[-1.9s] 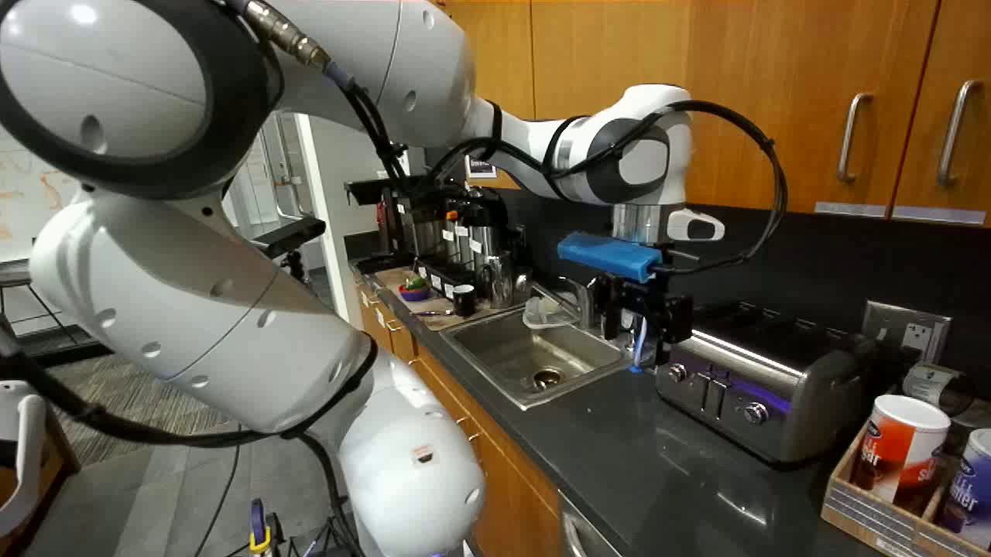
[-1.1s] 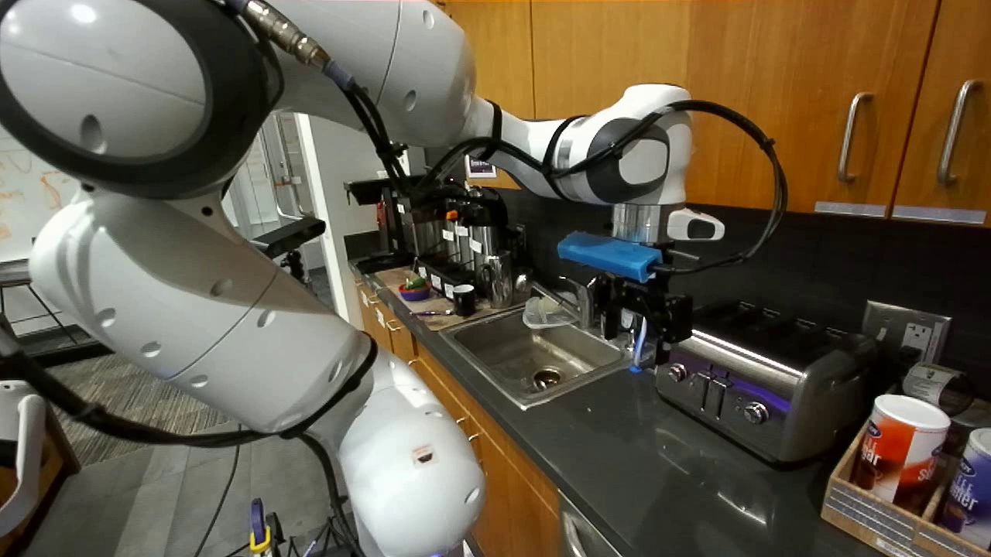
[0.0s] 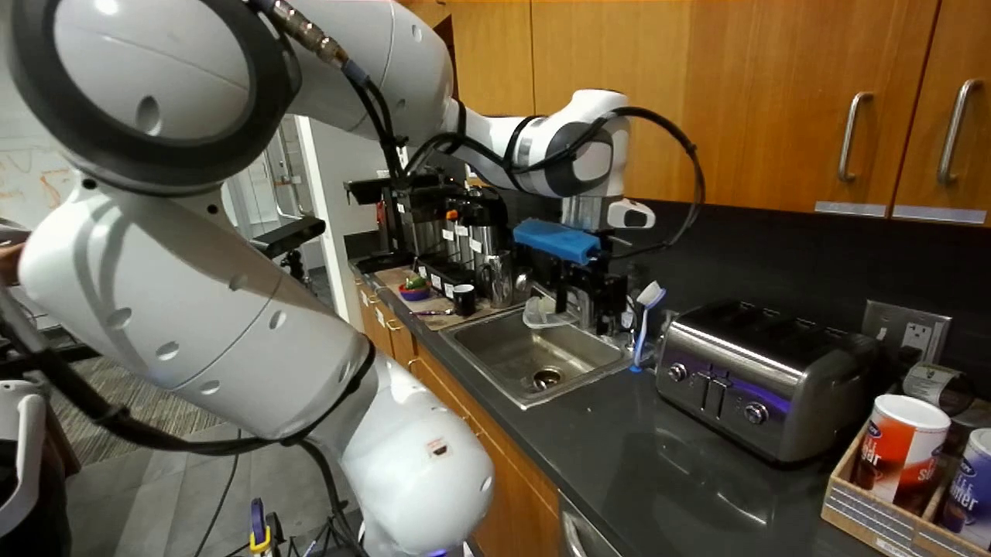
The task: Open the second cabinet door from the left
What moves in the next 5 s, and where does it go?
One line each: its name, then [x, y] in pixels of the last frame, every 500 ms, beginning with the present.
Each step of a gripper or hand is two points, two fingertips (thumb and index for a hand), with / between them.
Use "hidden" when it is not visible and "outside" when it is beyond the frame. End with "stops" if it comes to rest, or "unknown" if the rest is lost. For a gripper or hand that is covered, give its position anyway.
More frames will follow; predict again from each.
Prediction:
black robot gripper: [561, 313]/[605, 334] [497, 297]/[533, 313] [488, 279]/[520, 289] [486, 256]/[518, 264] [485, 236]/[516, 243] [485, 208]/[514, 215] [484, 184]/[508, 185] [485, 176]/[507, 173] [489, 179]/[511, 177] [493, 182]/[515, 180] [501, 179]/[524, 178]
human hand: [15, 244]/[28, 238] [20, 226]/[35, 222] [11, 206]/[26, 201] [11, 194]/[27, 188] [23, 182]/[38, 175] [46, 168]/[57, 160] [91, 167]/[101, 160] [131, 173]/[141, 167] [149, 178]/[161, 172] [167, 183]/[180, 178] [173, 183]/[188, 178]

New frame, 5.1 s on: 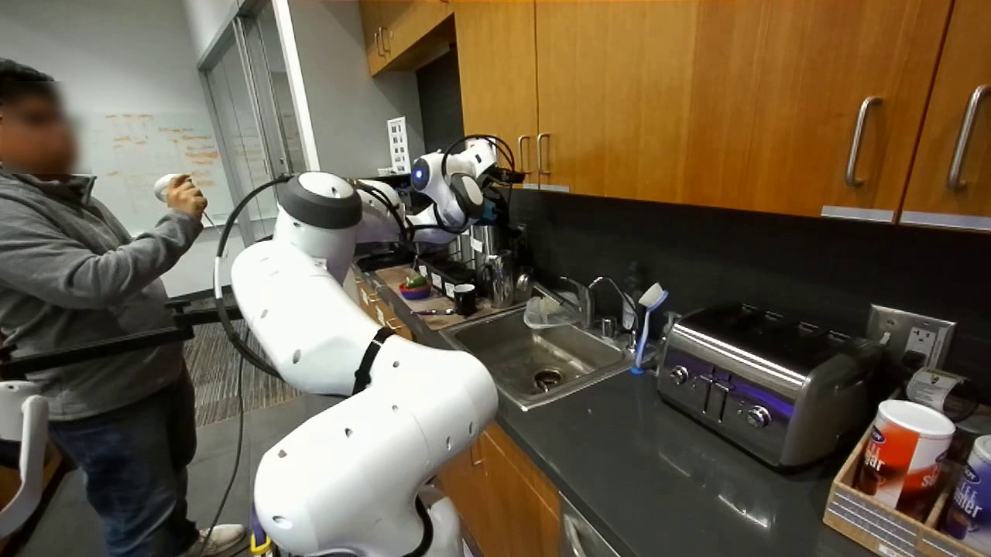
black robot gripper: [503, 178]/[526, 176] [518, 172]/[540, 171] [522, 170]/[544, 168] [531, 163]/[553, 161] [530, 165]/[550, 164] [522, 171]/[542, 171] [526, 166]/[545, 166] [532, 162]/[550, 162] [539, 159]/[559, 159] stops
human hand: [173, 183]/[189, 178] [162, 184]/[177, 178] [164, 184]/[179, 179] [163, 181]/[178, 176] [165, 181]/[181, 175] [174, 184]/[191, 178] [187, 184]/[203, 178] [196, 185]/[212, 179] [194, 188]/[210, 184] stops

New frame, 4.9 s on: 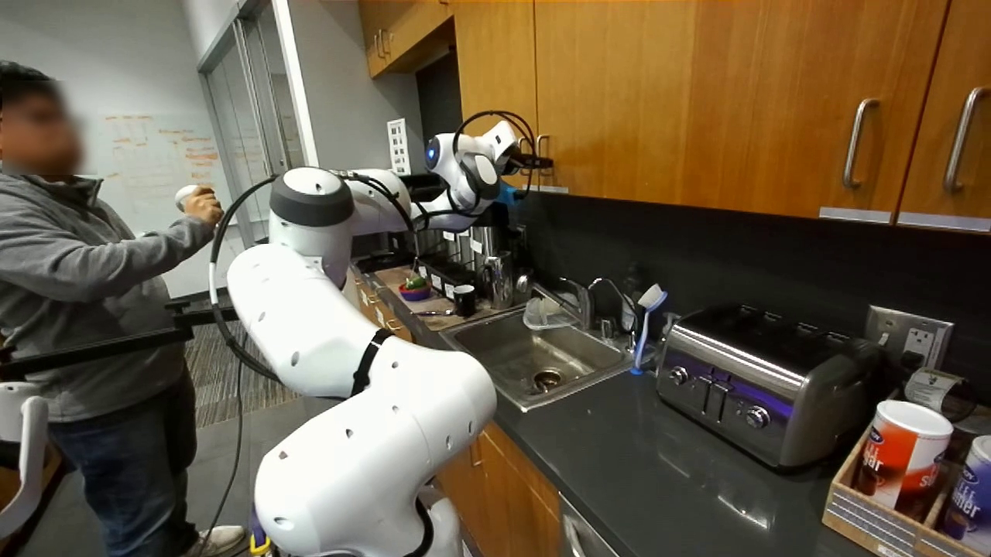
wooden cabinet door with metal handle: [612, 97] [612, 97] [613, 97] [611, 98] [607, 99] [599, 99] [594, 99] [591, 99] [587, 100] [582, 101] [573, 101]
black robot gripper: [543, 162]/[553, 162] [543, 161]/[550, 161] [545, 161]/[551, 161] [539, 161]/[545, 161] [528, 161]/[534, 161] [516, 162]/[523, 162] [511, 162]/[517, 162] [509, 162]/[516, 162] [507, 162]/[513, 162] [499, 164]/[505, 164] [480, 167]/[486, 167]
human hand: [192, 195]/[209, 190] [192, 191]/[209, 186] [170, 189]/[194, 188] [137, 189]/[165, 189] [97, 189]/[129, 189] [43, 202]/[80, 200] [22, 207]/[64, 202] [6, 205]/[43, 201] [0, 222]/[18, 222] outside outside

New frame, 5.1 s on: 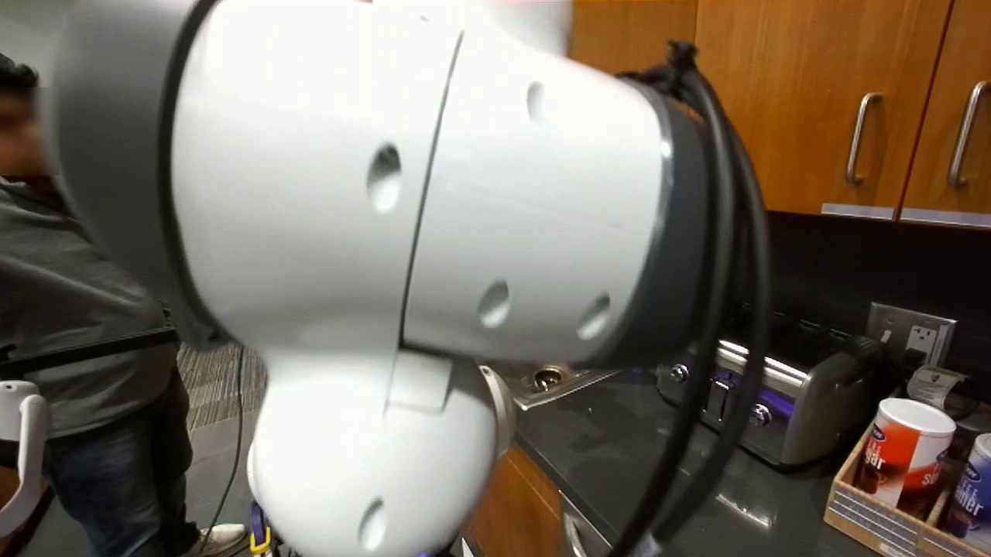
wooden cabinet door with metal handle: [570, 101] [558, 103] [565, 109] [583, 114] [567, 112] [553, 108] stops
black robot gripper: [474, 167]/[480, 167] [452, 170]/[458, 173] [476, 180]/[483, 185] [515, 184]/[523, 191] [537, 200]/[543, 207] [542, 207]/[548, 215] [542, 207]/[548, 214] [542, 207]/[548, 213] [535, 203]/[541, 210] [528, 199]/[534, 207] [521, 202]/[527, 210]
human hand: outside outside outside outside outside outside [5, 244]/[40, 257] [11, 246]/[50, 259] [36, 247]/[81, 259] stops

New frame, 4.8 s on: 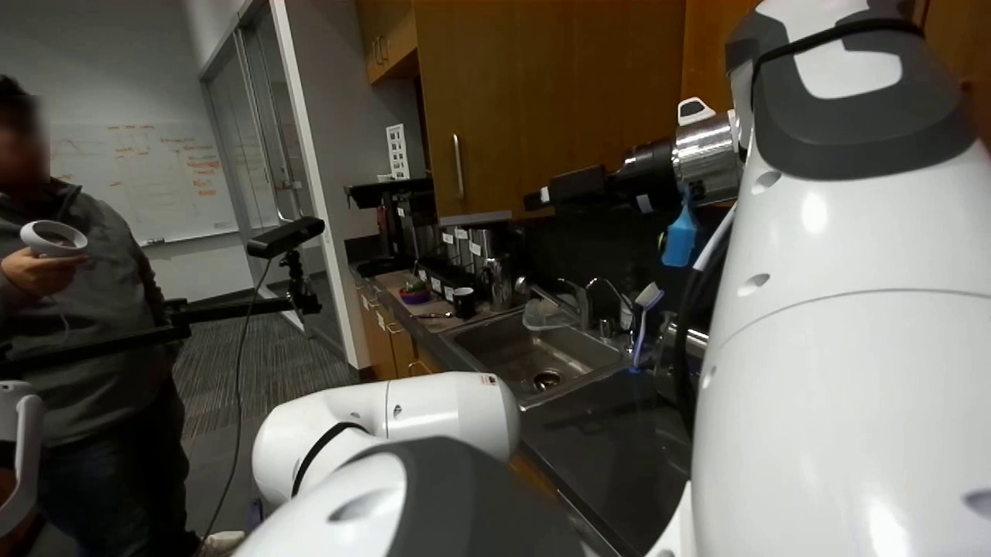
black robot gripper: [523, 198]/[530, 206] [518, 208]/[524, 216] [512, 219]/[518, 226] [509, 226]/[516, 234] [511, 228]/[517, 236] [514, 229]/[520, 237] [516, 230]/[522, 237] [515, 231]/[521, 239] [519, 240]/[525, 248] [529, 254]/[535, 261] [541, 270]/[548, 277]

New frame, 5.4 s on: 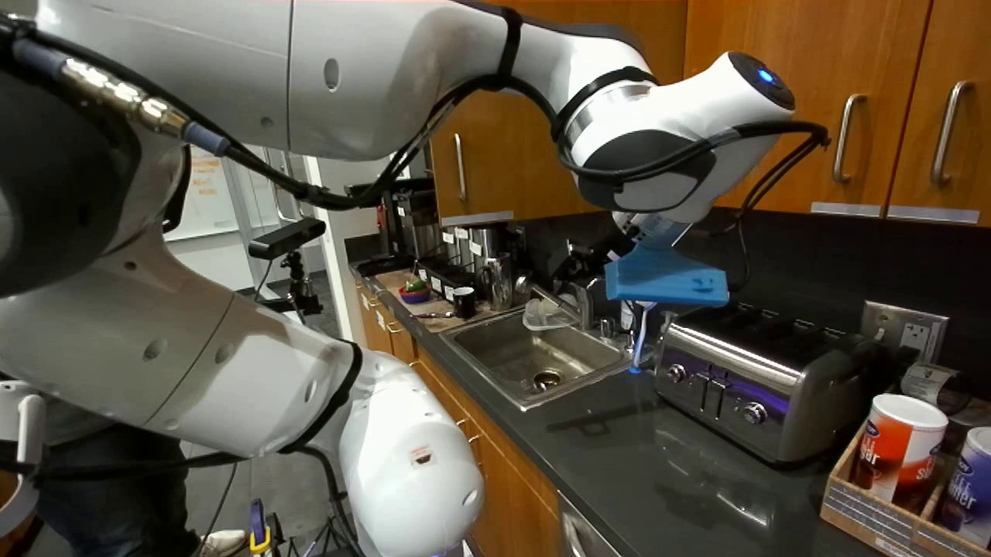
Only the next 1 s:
black robot gripper: [551, 283]/[559, 289] [561, 301]/[569, 307] [568, 314]/[576, 319]

